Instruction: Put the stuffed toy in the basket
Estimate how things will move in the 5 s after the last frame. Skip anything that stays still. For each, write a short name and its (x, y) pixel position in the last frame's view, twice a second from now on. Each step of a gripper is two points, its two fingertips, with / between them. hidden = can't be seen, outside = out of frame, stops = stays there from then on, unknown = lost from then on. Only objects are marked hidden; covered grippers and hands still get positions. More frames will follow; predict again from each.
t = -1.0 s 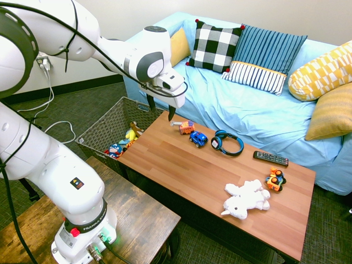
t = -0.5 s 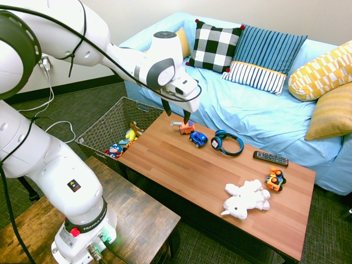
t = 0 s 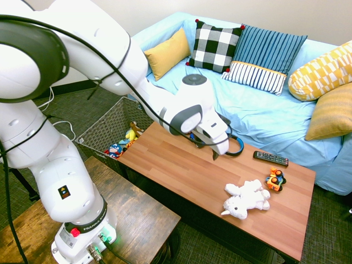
white stuffed unicorn: (246, 199) (246, 199) (247, 201) (247, 201) (246, 191) (246, 179) (239, 140) (214, 96) (181, 72) (147, 64) (126, 75)
gripper: (216, 159)/(202, 148) (238, 194)/(226, 179) (247, 213)/(237, 196) (249, 217)/(240, 200) (246, 212)/(239, 199) (240, 195)/(236, 189) (241, 149)/(239, 147) (209, 97)/(207, 96) (175, 78)/(172, 77) (147, 66)/(145, 66) (125, 80)/(123, 80)

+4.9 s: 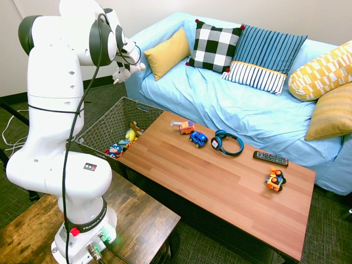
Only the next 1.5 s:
white stuffed unicorn: (129, 70) (119, 88) (117, 95) (117, 99)
gripper: (127, 76)/(125, 75) (119, 91)/(117, 91) (119, 101)/(117, 100) (119, 100)/(116, 100)

